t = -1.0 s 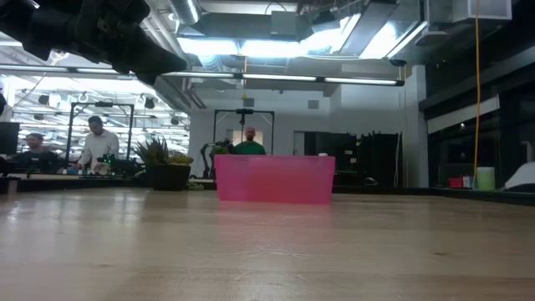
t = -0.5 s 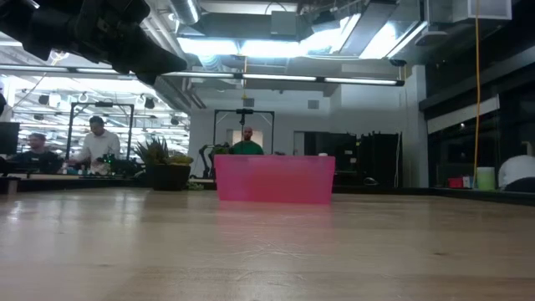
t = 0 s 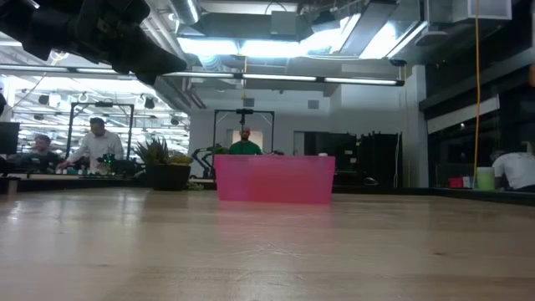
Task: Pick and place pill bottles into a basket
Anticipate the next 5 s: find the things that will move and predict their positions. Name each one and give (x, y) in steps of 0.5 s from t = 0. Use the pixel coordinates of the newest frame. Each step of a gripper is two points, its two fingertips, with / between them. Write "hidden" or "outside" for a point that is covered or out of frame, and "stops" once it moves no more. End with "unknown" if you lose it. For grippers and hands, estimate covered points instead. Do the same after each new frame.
orange pill bottle: hidden hidden (313, 53) (299, 97) (292, 129) (295, 141) (296, 153) (295, 165) stops
robot's right gripper: outside (417, 5)/(415, 24) (304, 44)/(304, 53) (297, 124)/(297, 123) (286, 123)/(289, 123) (293, 135)/(296, 135) (291, 143)/(296, 144) (291, 163)/(296, 162) (295, 167)/(300, 165) stops

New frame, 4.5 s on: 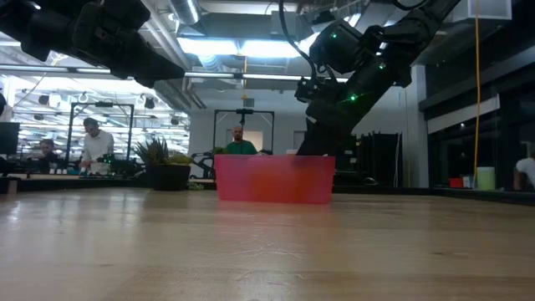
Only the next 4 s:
robot's left gripper: (184, 74)/(183, 74) (184, 74)/(183, 73) (184, 74)/(184, 74) (184, 74)/(184, 74) (184, 74)/(184, 74) (184, 74)/(184, 74) (184, 75)/(184, 74) (180, 58)/(180, 58) (153, 42)/(153, 42)
robot's right gripper: (294, 167)/(299, 166) (296, 169)/(301, 168) (293, 165)/(297, 164) (293, 165)/(297, 164) (293, 165)/(297, 164) (292, 165)/(298, 164) (293, 148)/(298, 148) (305, 107)/(309, 108) (353, 72)/(353, 72)

